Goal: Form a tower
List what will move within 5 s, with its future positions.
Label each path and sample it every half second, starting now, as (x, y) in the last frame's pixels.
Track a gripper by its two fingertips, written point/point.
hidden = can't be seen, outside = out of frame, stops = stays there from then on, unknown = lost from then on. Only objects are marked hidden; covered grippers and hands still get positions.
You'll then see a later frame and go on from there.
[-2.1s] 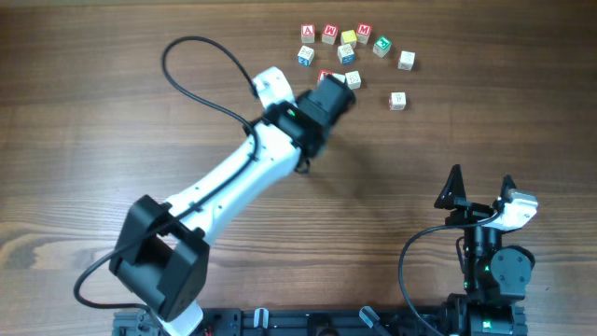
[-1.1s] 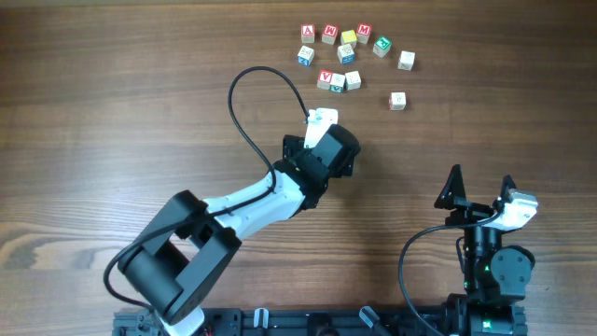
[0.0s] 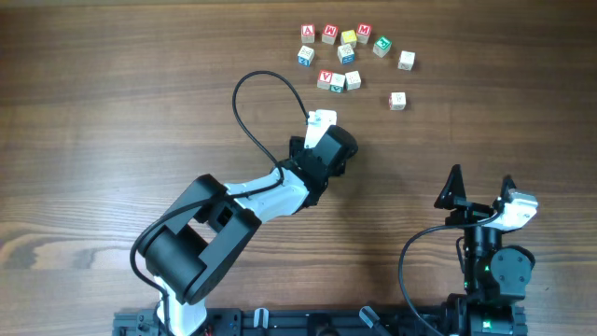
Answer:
robot's left gripper: (305, 141)/(336, 145) (307, 141)/(334, 145) (305, 138)/(331, 140) (309, 138)/(326, 140) (312, 138)/(324, 140) (309, 138)/(327, 140) (302, 137)/(334, 141) (273, 131)/(323, 134) (262, 144)/(312, 145) (260, 148)/(310, 150) (260, 149)/(310, 150)
robot's right gripper: (457, 166)/(504, 176) (457, 166)/(504, 176) (457, 166)/(504, 176) (457, 166)/(504, 176) (457, 166)/(504, 176) (457, 166)/(504, 176) (457, 166)/(504, 176) (457, 166)/(504, 176) (457, 166)/(504, 176) (457, 166)/(504, 176) (454, 162)/(467, 174)

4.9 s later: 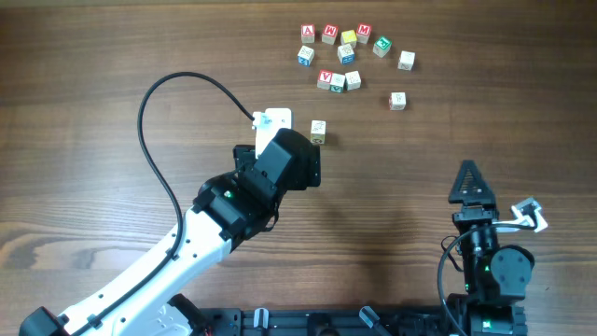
robot's left gripper: (260, 148)/(310, 150) (260, 149)/(310, 151) (260, 149)/(310, 151) (260, 149)/(310, 151) (157, 173)/(204, 148) stops
robot's right gripper: (467, 161)/(473, 179) (417, 87)/(445, 105) (377, 88)/(415, 95) (398, 95)/(409, 97) (342, 114)/(353, 115) (310, 119)/(321, 120) (313, 120)/(325, 121) stops

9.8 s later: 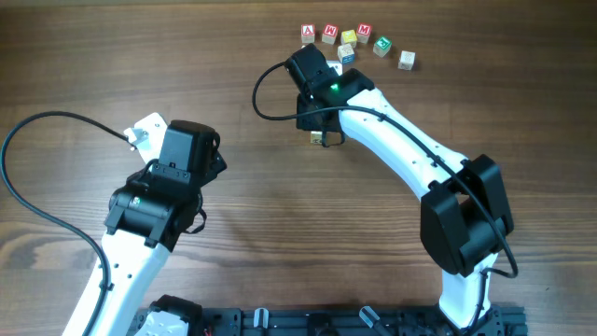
robot's right gripper: (314, 117)/(326, 117) (315, 118)/(327, 119) (315, 119)/(327, 120) (315, 121)/(327, 121) (314, 122)/(326, 122) (314, 122)/(326, 123) (313, 123)/(327, 123) (307, 122)/(334, 124) (295, 115)/(333, 117) (297, 110)/(334, 113) (344, 74)/(386, 91)

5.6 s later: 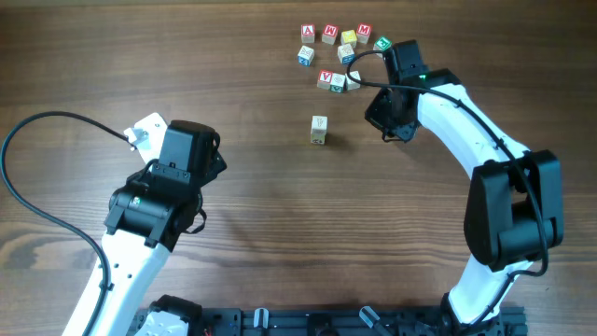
robot's right gripper: (380, 124)/(380, 125) (347, 124)/(348, 125) (338, 126)/(339, 126) (341, 128)/(342, 128) (334, 127)/(335, 127) (333, 125)/(334, 125) (330, 128)/(330, 128) (329, 127)/(329, 127) (331, 128)/(332, 128) (339, 128)/(339, 128) (355, 110)/(388, 124)

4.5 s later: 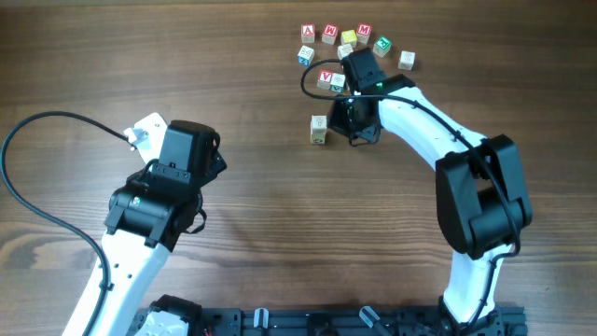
robot's left gripper: (154, 175)/(200, 148) (154, 175)/(200, 148) (154, 175)/(200, 148) (154, 175)/(200, 148) (154, 175)/(200, 148) (154, 175)/(200, 148) (154, 175)/(200, 148) (154, 175)/(200, 148) (154, 175)/(200, 148) (150, 172)/(197, 147) (153, 199)/(187, 174)
robot's right gripper: (339, 128)/(339, 128) (355, 110)/(388, 124) (359, 109)/(394, 121) (353, 121)/(402, 130) (369, 112)/(424, 110) (438, 66)/(497, 81) (490, 111)/(554, 117) (454, 164)/(501, 171) (452, 167)/(497, 174) stops

